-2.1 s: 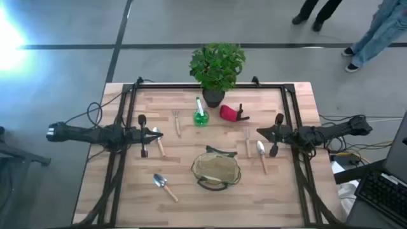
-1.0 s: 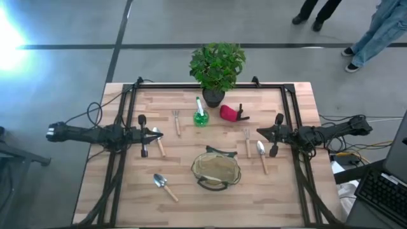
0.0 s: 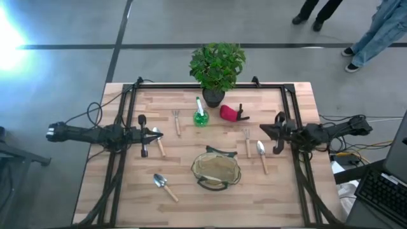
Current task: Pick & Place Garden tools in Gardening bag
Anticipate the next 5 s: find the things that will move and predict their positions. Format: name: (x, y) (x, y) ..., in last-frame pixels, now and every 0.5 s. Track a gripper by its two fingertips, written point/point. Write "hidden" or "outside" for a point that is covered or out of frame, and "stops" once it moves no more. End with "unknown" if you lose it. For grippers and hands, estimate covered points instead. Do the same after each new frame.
red and black gardening gloves: (231, 114) (231, 114) (231, 114) (231, 114) (231, 114) (231, 114) (232, 112) (235, 108) (240, 102) (239, 108) (238, 117)
robot's left gripper: (164, 137)/(164, 137) (164, 134)/(164, 135) (163, 128)/(163, 128) stops
robot's right gripper: (260, 126)/(260, 125) (256, 130)/(256, 130) (249, 124)/(249, 124) (243, 119)/(245, 114) (238, 120)/(241, 111) (234, 122)/(236, 114) (236, 119)/(236, 118) (238, 116)/(238, 115) (246, 110)/(246, 109) (243, 116)/(243, 115) (237, 127)/(237, 126)

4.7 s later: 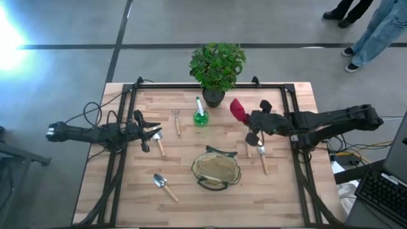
red and black gardening gloves: (239, 111) (237, 122) (236, 131) (229, 140) (222, 145) (216, 142) (212, 142) (211, 142) (209, 142) (206, 144) (204, 140)
robot's left gripper: (163, 126)/(164, 130) (163, 126)/(164, 130) (163, 126)/(164, 130) (163, 126)/(164, 130) (162, 133)/(161, 138) (174, 128)/(174, 138) (195, 130)/(193, 144) (204, 130)/(202, 144) (202, 140)/(196, 155) (204, 130)/(199, 144) (203, 134)/(196, 150)
robot's right gripper: (241, 121)/(241, 120) (236, 129)/(236, 128) (236, 140)/(236, 139) (230, 150)/(230, 149) (225, 154)/(224, 153) (219, 150)/(218, 149) (215, 150)/(215, 149) (214, 150)/(214, 149) (214, 150)/(214, 149) (209, 152)/(208, 151) (207, 146)/(206, 144)

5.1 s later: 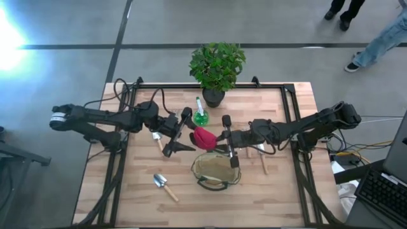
robot's left gripper: (204, 133)/(196, 149) (213, 133)/(205, 150) (214, 134)/(206, 150) (213, 138)/(210, 145) (213, 139)/(211, 143) (213, 136)/(211, 141) (212, 136)/(210, 141) (212, 137)/(210, 141) (212, 137)/(210, 142) (214, 133)/(213, 137) (216, 140)/(215, 144)
robot's right gripper: (207, 146)/(206, 145) (207, 147)/(207, 146) (207, 147)/(207, 146) (207, 147)/(207, 146) (207, 148)/(206, 142) (213, 146)/(213, 134) (230, 149)/(229, 138) (241, 147)/(242, 140) (250, 138)/(250, 135) (252, 132)/(252, 131) (252, 132)/(252, 131)

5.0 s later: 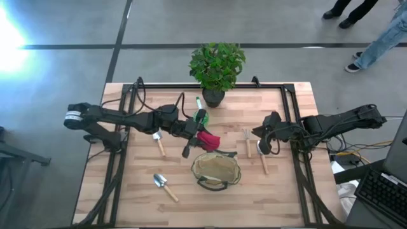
red and black gardening gloves: (208, 141) (202, 145) (199, 150) (203, 155) (204, 162) (206, 164) (205, 164) (203, 163) stops
robot's left gripper: (216, 140)/(215, 144) (210, 144)/(208, 148) (206, 148)/(204, 153) (211, 154)/(209, 158) (212, 161)/(209, 165) (215, 164)/(212, 168) (213, 164)/(211, 168) (210, 164)/(208, 168) (209, 165)/(207, 169) stops

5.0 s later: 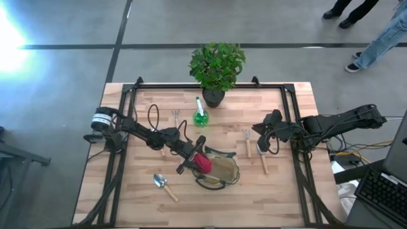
robot's left gripper: (210, 163)/(205, 171) (212, 161)/(204, 172) (212, 160)/(204, 171) (210, 154)/(203, 166) (203, 138)/(200, 150) (186, 108)/(192, 118) (188, 109)/(192, 119) (195, 109)/(199, 118) (190, 102)/(195, 112) (191, 98)/(194, 107) (192, 98)/(194, 107)
robot's right gripper: (252, 128)/(253, 127) (252, 128)/(253, 127) (252, 128)/(253, 127) (252, 128)/(253, 127) (251, 128)/(252, 127) (245, 130)/(245, 128) stops

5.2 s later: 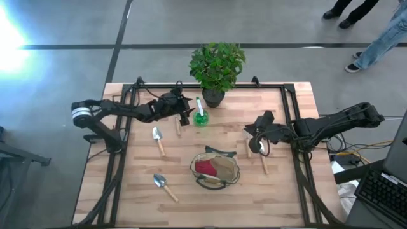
robot's left gripper: (192, 100)/(194, 108) (198, 99)/(200, 107) (199, 98)/(201, 104) (200, 101)/(200, 102) (194, 96)/(195, 97) (192, 99)/(194, 100) (194, 99)/(195, 100) (196, 105)/(197, 106) stops
robot's right gripper: (244, 129)/(245, 127) (244, 129)/(245, 127) (244, 129)/(245, 127) (244, 129)/(245, 127) (244, 129)/(245, 127) (239, 122)/(240, 121) (228, 122)/(229, 120) (221, 119)/(222, 117) (210, 122)/(214, 115) (201, 122)/(207, 114) (200, 118)/(206, 110)

